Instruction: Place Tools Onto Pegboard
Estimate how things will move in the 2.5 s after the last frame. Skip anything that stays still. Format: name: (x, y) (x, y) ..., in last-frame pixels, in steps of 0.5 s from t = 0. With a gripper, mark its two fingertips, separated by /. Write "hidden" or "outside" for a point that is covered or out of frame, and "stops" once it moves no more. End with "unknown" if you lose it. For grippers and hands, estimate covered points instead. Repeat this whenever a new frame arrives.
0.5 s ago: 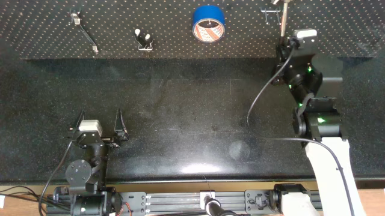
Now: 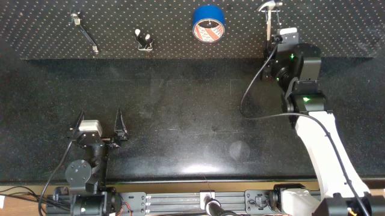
right gripper: (266, 43)/(273, 43) (268, 60)/(297, 58) (271, 92)/(301, 94) (269, 106)/(301, 107) (264, 107)/(298, 106) (262, 107)/(296, 105)

